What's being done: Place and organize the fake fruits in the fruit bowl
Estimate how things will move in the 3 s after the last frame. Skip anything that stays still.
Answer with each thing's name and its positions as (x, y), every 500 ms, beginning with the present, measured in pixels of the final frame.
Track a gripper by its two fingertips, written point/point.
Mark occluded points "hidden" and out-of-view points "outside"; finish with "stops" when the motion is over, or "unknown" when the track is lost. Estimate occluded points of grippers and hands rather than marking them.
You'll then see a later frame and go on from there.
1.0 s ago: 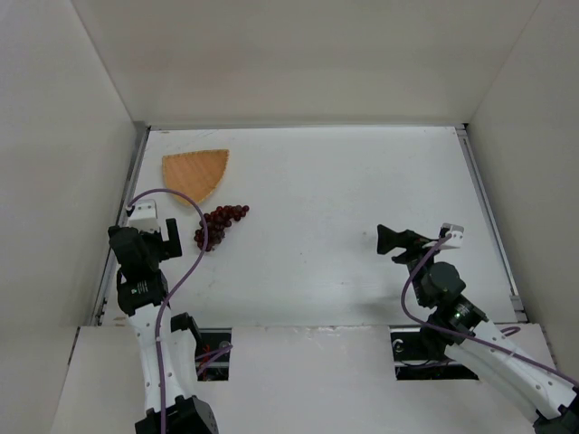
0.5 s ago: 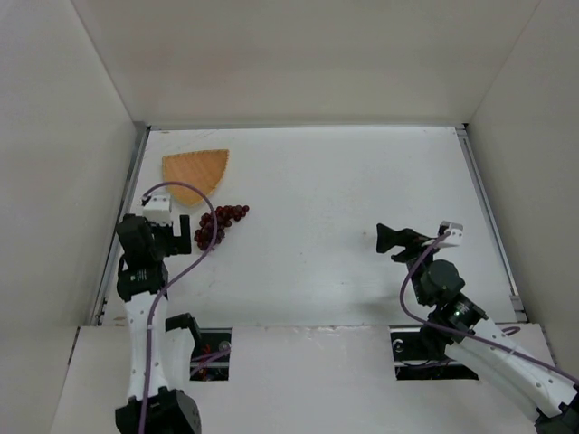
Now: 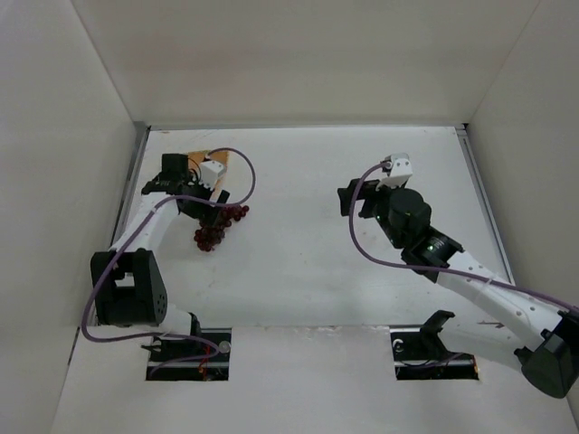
bunch of dark red grapes: (218, 225) (222, 224) (218, 173) (198, 160) (194, 167) stops
left gripper: (224, 193)/(209, 208) (231, 216)/(215, 228) (218, 166)/(203, 175) (195, 151)/(178, 156) (168, 113)/(144, 116) (142, 162)/(119, 169) (138, 183)/(115, 192)
right gripper: (341, 204)/(360, 215) (351, 194)/(365, 198) (325, 190)/(342, 191) (303, 187)/(320, 187) (315, 193)/(333, 194) (359, 206)/(377, 213) (372, 209)/(389, 218)

